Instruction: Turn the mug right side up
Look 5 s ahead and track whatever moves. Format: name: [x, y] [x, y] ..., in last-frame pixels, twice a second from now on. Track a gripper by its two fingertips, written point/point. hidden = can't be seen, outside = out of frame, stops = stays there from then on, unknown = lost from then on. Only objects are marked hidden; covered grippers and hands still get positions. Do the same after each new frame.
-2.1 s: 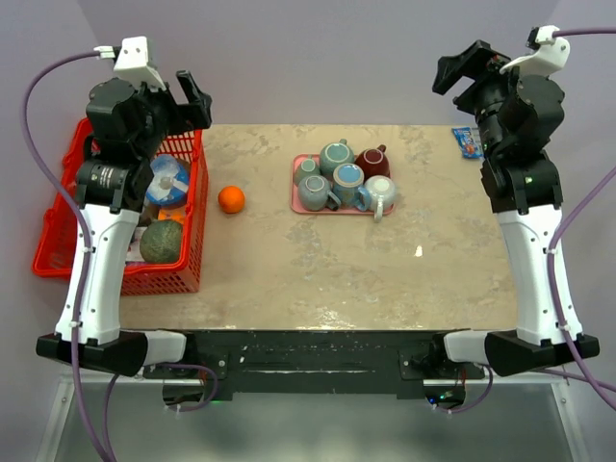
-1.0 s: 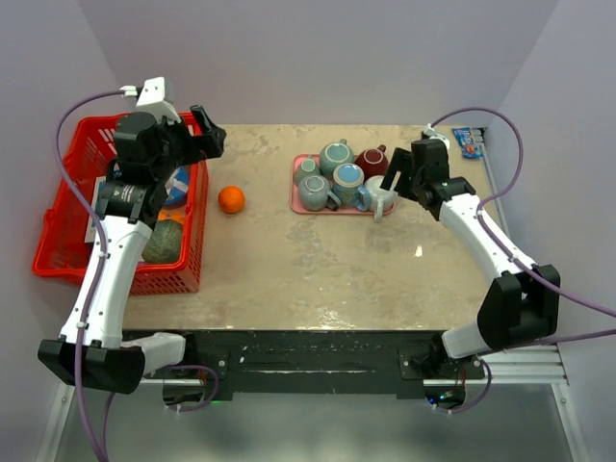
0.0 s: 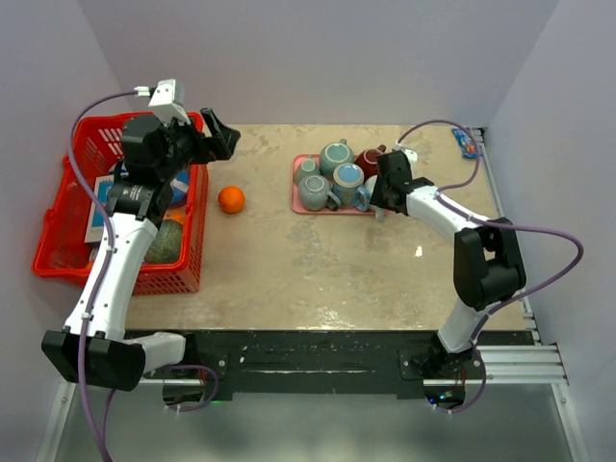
white speckled mug: [380, 194] [380, 194] [382, 192] [392, 172] [384, 150] [350, 144] [327, 138] stops
robot's left gripper: [205, 134]/[238, 133] [206, 140]/[238, 138] [205, 141]/[238, 139] [212, 142]/[243, 141] [278, 160]/[295, 176] [324, 174]/[327, 186] [332, 172]/[332, 174] [336, 174]/[335, 175] stops
robot's right gripper: [379, 200]/[390, 203] [379, 206]/[389, 207] [382, 207]/[387, 206] [395, 186]/[401, 187] [376, 161]/[381, 162] [348, 150]/[349, 151] [331, 167]/[333, 166] stops

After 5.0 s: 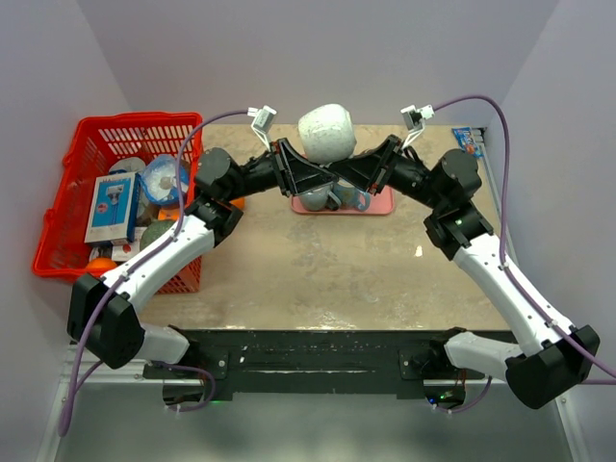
white speckled mug: [327, 135] [325, 141] [306, 151] [285, 158] [264, 192] [246, 221] [238, 228] [232, 230] stops
robot's left gripper: [338, 175]/[338, 176] [336, 178]/[338, 178] [314, 185]/[318, 185] [273, 181]/[279, 181] [257, 218]/[263, 219] [239, 249]/[245, 250] [228, 258]/[233, 258] [228, 261]/[233, 261] [214, 254]/[245, 254] [223, 218]/[258, 220] [238, 195]/[273, 197]
robot's right gripper: [329, 166]/[330, 165] [319, 174]/[330, 167] [331, 172]/[354, 173] [347, 181]/[375, 190] [349, 190]/[377, 200] [344, 196]/[373, 206] [344, 196]/[372, 207] [344, 196]/[372, 208] [345, 199]/[374, 210] [343, 200]/[375, 202] [348, 196]/[375, 187]

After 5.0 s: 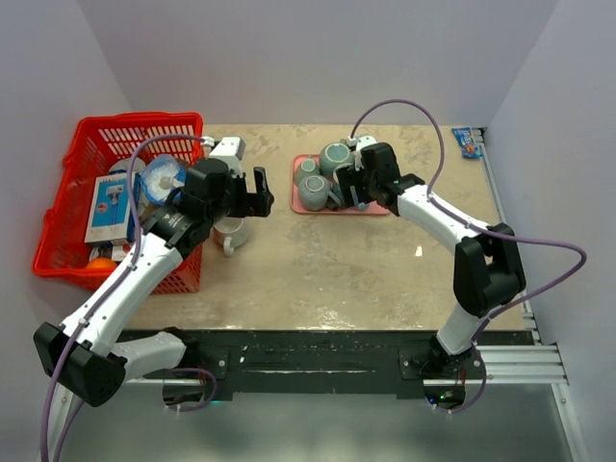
blue butterfly mug: [349, 186] [349, 186] [350, 184] [357, 187] [355, 172] [346, 149] [344, 118] [340, 114] [337, 117] stops
robot's left gripper: [238, 195]/[272, 198] [246, 188]/[280, 191] [238, 182]/[274, 187] [240, 182]/[275, 187] [253, 187]/[285, 193] [294, 196]/[315, 198] [330, 177]/[338, 181] [341, 158]/[340, 160] [345, 158]/[344, 158] [348, 156]/[348, 156] [350, 157]/[350, 157]
robot's right gripper: [348, 196]/[375, 187] [356, 195]/[377, 187] [360, 200]/[364, 198] [366, 201]/[370, 199] [366, 190]/[371, 189] [349, 166]/[353, 167] [345, 140]/[348, 139] [345, 139]/[346, 138] [341, 144]/[342, 143] stops

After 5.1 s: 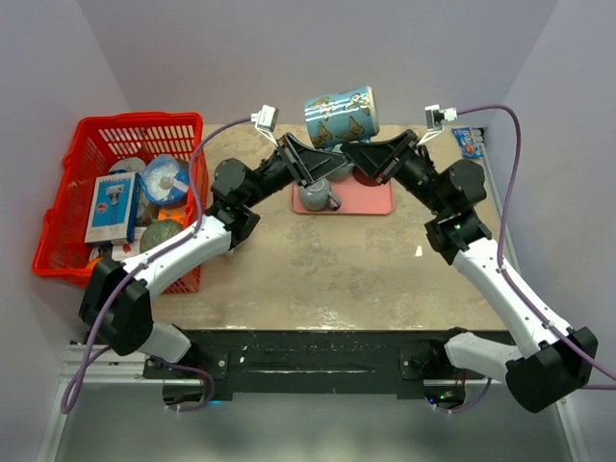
blue butterfly mug: [342, 119] [341, 136] [317, 164] [286, 199] [268, 224] [265, 230] stops
robot's left gripper: [349, 157]/[350, 157] [343, 170]/[346, 168] [307, 186]/[313, 185] [276, 214]/[283, 214] [262, 236]/[269, 236] [259, 242]/[266, 243] [252, 238]/[272, 239] [236, 217]/[270, 216] [236, 185]/[272, 183] [246, 188]/[281, 188] [246, 188]/[281, 188]
robot's right gripper: [341, 146]/[344, 146] [333, 162]/[348, 162] [337, 179]/[358, 187] [340, 190]/[363, 201] [339, 193]/[363, 204] [338, 194]/[363, 204] [338, 198]/[363, 207] [334, 193]/[362, 195] [331, 201]/[354, 188] [330, 214]/[347, 200] [329, 203]/[338, 194]

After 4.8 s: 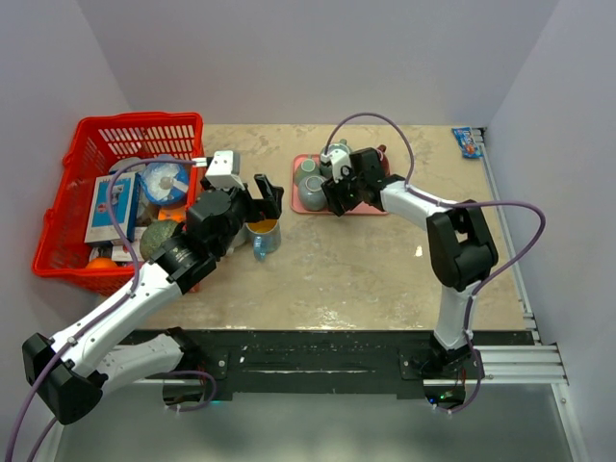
round grey mug: [316, 193] [314, 193] [316, 193] [316, 185] [313, 147] [320, 124] [322, 128] [321, 137] [320, 141] stops
robot's left gripper: [246, 188]/[281, 188] [247, 188]/[282, 188] [247, 189]/[282, 188] [252, 191]/[286, 191] [283, 192]/[312, 198] [310, 172]/[327, 185] [324, 169]/[330, 180] [329, 171]/[332, 177] [332, 173]/[335, 178] [338, 180]/[340, 187] [339, 176]/[340, 180]
robot's right gripper: [330, 208]/[341, 198] [327, 203]/[334, 196] [330, 204]/[332, 202] [329, 204]/[333, 202] [322, 168]/[325, 167] [327, 150]/[329, 147] [331, 157]/[332, 154] [329, 167]/[330, 164] stops

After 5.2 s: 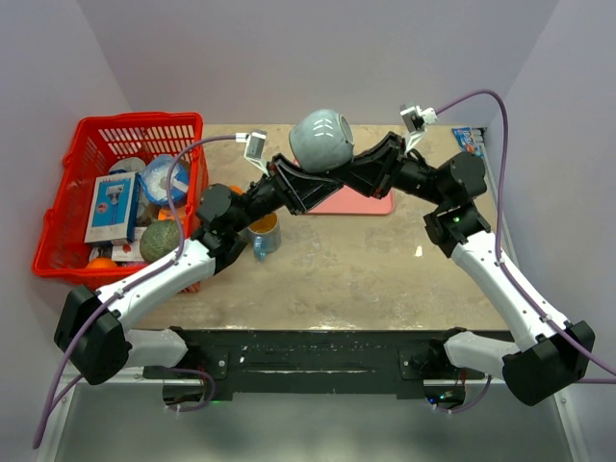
round grey mug: [321, 142] [318, 143] [317, 143] [318, 150] [320, 159] [322, 167] [324, 169] [323, 179] [319, 206] [310, 229] [307, 233]
robot's left gripper: [339, 176]/[341, 180] [334, 177]/[338, 182] [331, 174]/[334, 180] [333, 181]/[337, 186] [333, 189]/[335, 191] [332, 198]/[334, 200] [332, 208]/[335, 208] [319, 207]/[323, 207] [312, 233]/[316, 234] [299, 254]/[304, 255] [295, 256]/[300, 257]
robot's right gripper: [329, 171]/[330, 168] [328, 174]/[329, 171] [324, 173]/[324, 171] [326, 181]/[326, 179] [326, 187]/[327, 184] [326, 196]/[329, 191] [324, 211]/[332, 203] [323, 223]/[337, 219] [355, 215]/[381, 223] [360, 219]/[387, 228] [359, 219]/[387, 228]

